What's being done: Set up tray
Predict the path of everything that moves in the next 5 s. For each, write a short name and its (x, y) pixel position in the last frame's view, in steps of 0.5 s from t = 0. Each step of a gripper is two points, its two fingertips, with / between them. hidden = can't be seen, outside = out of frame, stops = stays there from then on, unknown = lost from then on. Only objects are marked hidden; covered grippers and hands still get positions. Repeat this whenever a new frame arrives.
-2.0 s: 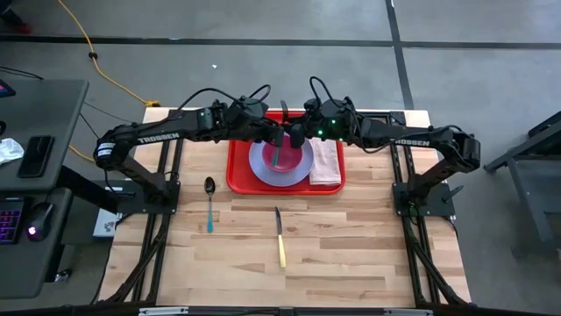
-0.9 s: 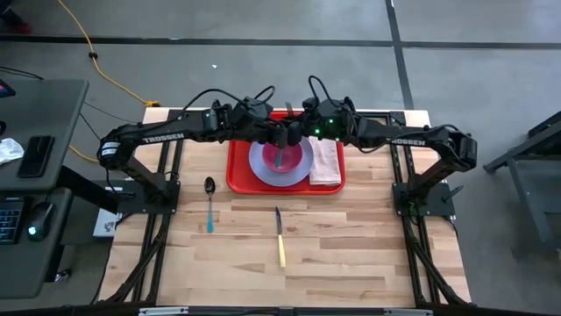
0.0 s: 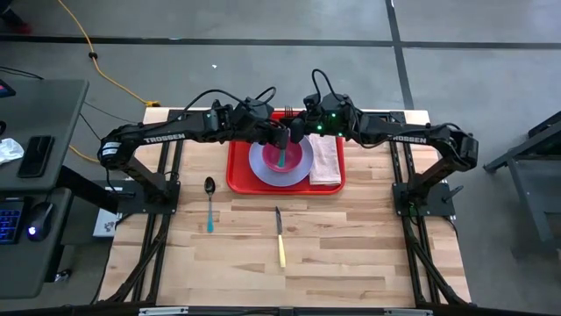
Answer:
fork with teal handle: (285, 137) (289, 136) (297, 136) (311, 135) (322, 138) (327, 146) (326, 147) (324, 152) stops
robot's left gripper: (285, 132)/(285, 132) (284, 129)/(287, 130) (276, 129)/(285, 133) (264, 130)/(274, 135) (244, 129)/(255, 136) (226, 122)/(236, 129) (216, 124)/(227, 131) (212, 130)/(222, 137) stops
robot's right gripper: (283, 118)/(283, 118) (287, 120)/(288, 120) (290, 119)/(290, 119) (305, 119)/(305, 119) (314, 124)/(314, 124) (320, 134)/(320, 134) (319, 134)/(319, 134) (316, 140)/(316, 140) stops

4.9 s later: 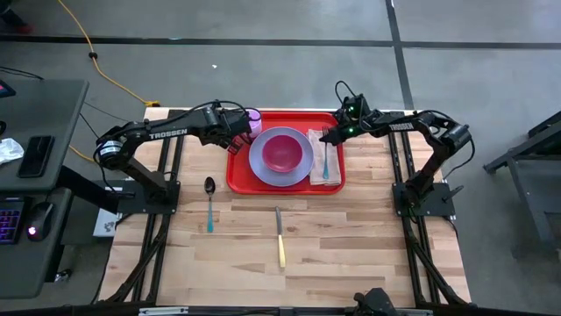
robot's right gripper: (318, 140)/(319, 139) (318, 143)/(319, 142) (318, 145)/(319, 145) (319, 148)/(321, 147) (319, 149)/(322, 148) (321, 150)/(324, 149) (324, 151)/(327, 149) (324, 151)/(328, 149) (328, 149)/(331, 147) (333, 150)/(337, 147) (329, 147)/(333, 145)

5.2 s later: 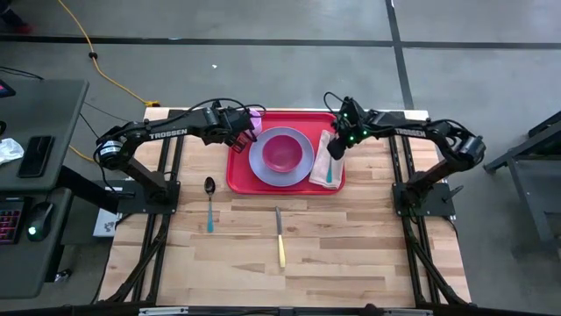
robot's left gripper: (219, 125)/(229, 132) (219, 125)/(229, 132) (207, 122)/(217, 128) (210, 113)/(219, 117) stops
robot's right gripper: (327, 149)/(330, 146) (323, 153)/(326, 148) (321, 156)/(324, 151) (320, 152)/(323, 147) (319, 158)/(322, 152) (314, 162)/(316, 157) (313, 164)/(315, 159) (313, 165)/(314, 159) (313, 163)/(315, 158) (311, 158)/(313, 152) (313, 158)/(315, 152)

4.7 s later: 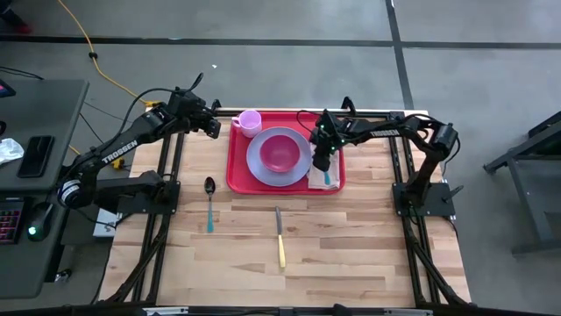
robot's left gripper: (207, 116)/(217, 121) (207, 117)/(217, 121) (208, 117)/(217, 121) (208, 117)/(217, 121) (208, 117)/(218, 121) (208, 117)/(218, 121) (209, 117)/(218, 121) (205, 124)/(214, 129) (195, 149)/(204, 153) (192, 157)/(199, 161) (197, 164)/(203, 168)
robot's right gripper: (311, 158)/(313, 153) (317, 155)/(319, 150) (322, 154)/(326, 149) (313, 145)/(317, 142) (311, 143)/(315, 140) (312, 142)/(317, 138) (306, 134)/(310, 129) (303, 155)/(306, 149) (298, 179)/(301, 172) (314, 172)/(317, 165) (346, 164)/(352, 157)

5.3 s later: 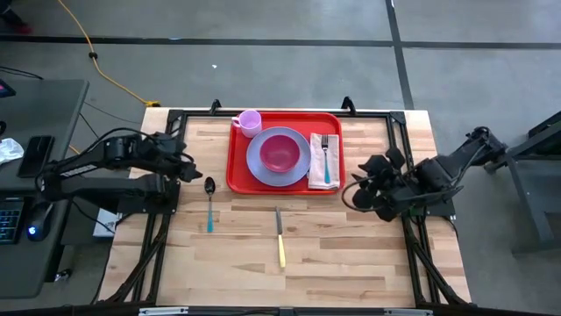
robot's left gripper: (195, 173)/(202, 175) (196, 192)/(207, 194) (200, 195)/(212, 197) (200, 179)/(212, 183) (202, 171)/(210, 177) (203, 168)/(208, 176) (203, 169)/(209, 177) (204, 173)/(209, 181) (205, 175)/(210, 182) (204, 177)/(209, 184) (210, 174)/(215, 181)

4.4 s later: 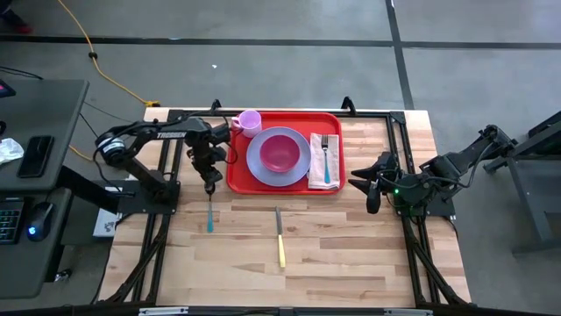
spoon with teal handle: (209, 205) (210, 204) (211, 203) (210, 202) (209, 201) (233, 181) (269, 157) (293, 143) (300, 138) (302, 136) (304, 134)
robot's left gripper: (204, 176)/(209, 183) (207, 176)/(212, 183) (207, 175)/(212, 182) (213, 179)/(214, 180) (212, 181)/(212, 181) (225, 159)/(225, 159) (256, 119)/(256, 119) (272, 117)/(272, 117) (280, 113)/(280, 113) (285, 114)/(285, 114) (288, 112)/(288, 112)
robot's right gripper: (348, 182)/(351, 175) (348, 182)/(351, 175) (348, 182)/(350, 175) (347, 181)/(350, 175) (346, 181)/(349, 175) (345, 176)/(348, 169) (331, 169)/(333, 162) (310, 162)/(313, 154) (308, 151)/(311, 144) (308, 143)/(312, 135) (302, 145)/(308, 135)

